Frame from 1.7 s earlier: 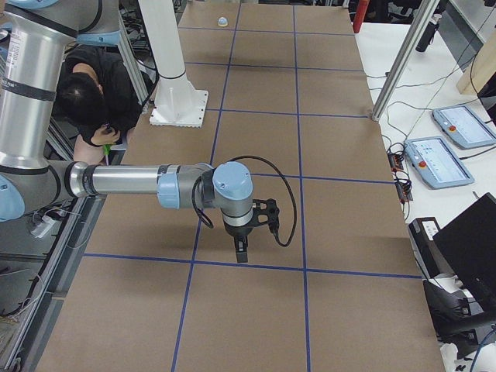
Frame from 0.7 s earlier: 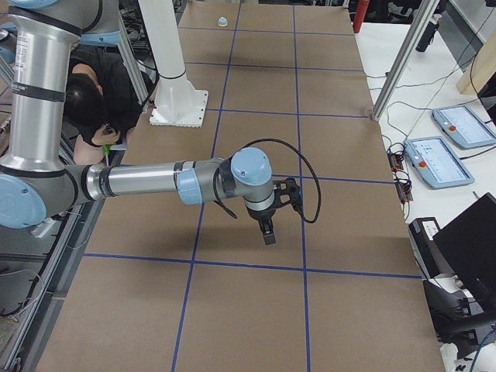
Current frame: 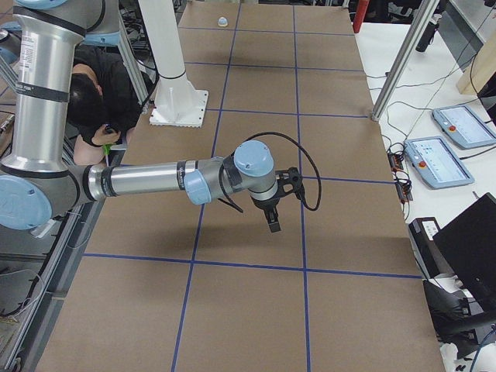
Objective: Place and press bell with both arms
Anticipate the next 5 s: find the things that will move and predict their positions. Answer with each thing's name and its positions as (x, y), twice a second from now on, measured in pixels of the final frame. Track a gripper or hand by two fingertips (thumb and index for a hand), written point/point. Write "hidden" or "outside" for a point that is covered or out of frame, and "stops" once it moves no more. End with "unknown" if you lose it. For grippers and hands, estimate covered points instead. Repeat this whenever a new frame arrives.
robot's left gripper: outside/(269, 2) (254, 9)/(251, 14) (237, 12)/(234, 18) (229, 15)/(225, 21) (225, 16)/(221, 22) (224, 17)/(220, 23) (222, 18)/(218, 24) (222, 20)/(218, 25) stops

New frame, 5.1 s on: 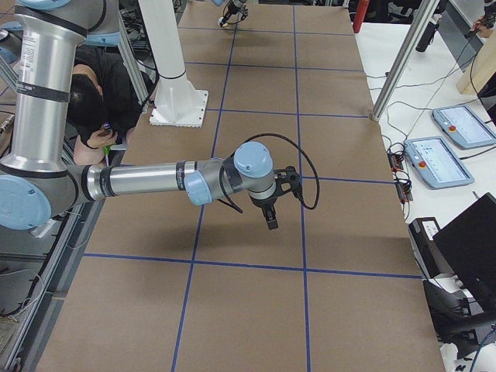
small blue and white bell: (222, 22) (224, 22) (227, 23) (246, 36) (266, 51) (276, 73) (282, 97) (283, 104) (283, 108) (283, 112) hidden
robot's left gripper: (221, 23)/(218, 27) (221, 22)/(218, 25) (225, 22)/(222, 26) (246, 35)/(244, 40) (268, 51)/(268, 57) (281, 76)/(281, 83) (282, 97)/(283, 105) (280, 104)/(282, 112) (281, 104)/(283, 115) (295, 91)/(298, 101) (309, 53)/(310, 61)
robot's right gripper: (266, 199)/(273, 224) (267, 197)/(274, 222) (267, 197)/(275, 221) (268, 196)/(275, 221) (267, 196)/(275, 220) (267, 196)/(275, 220) (267, 196)/(275, 220) (267, 195)/(275, 220) (267, 195)/(275, 220) (272, 191)/(279, 215) (279, 174)/(285, 197)

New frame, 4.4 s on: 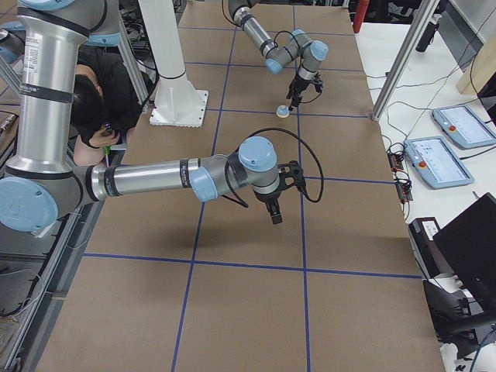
human hand on the left: (110, 132)/(115, 136) outside outside outside (105, 164)/(103, 172) (102, 164)/(100, 171) (100, 164)/(97, 170) (98, 164)/(94, 169) (98, 162)/(94, 167) stops
human hand on the right: (110, 142)/(116, 141) outside outside outside (102, 141)/(109, 144) stops
robot's left gripper: (291, 96)/(294, 106) (306, 61)/(308, 70) (309, 25)/(307, 31) outside/(296, 3) outside outside stops
robot's right gripper: (270, 193)/(278, 217) (277, 179)/(284, 203) (284, 150)/(288, 172) (291, 119)/(293, 138) (283, 97)/(284, 112) (280, 90)/(280, 103) (282, 99)/(282, 104) (284, 104)/(284, 104) stops

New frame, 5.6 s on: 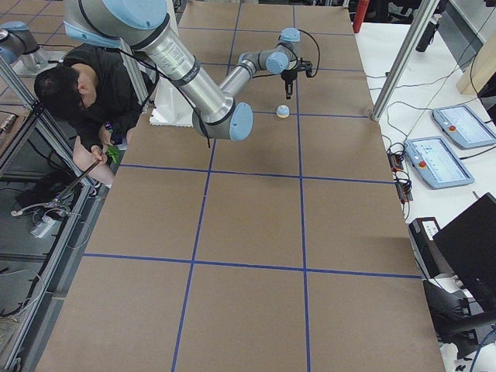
robot's right gripper: (288, 99)/(288, 99) (303, 99)/(304, 108) (311, 114)/(316, 130) (307, 153)/(314, 173) (284, 202)/(292, 226) (265, 224)/(268, 251) (264, 225)/(267, 252) (266, 223)/(270, 250) stops

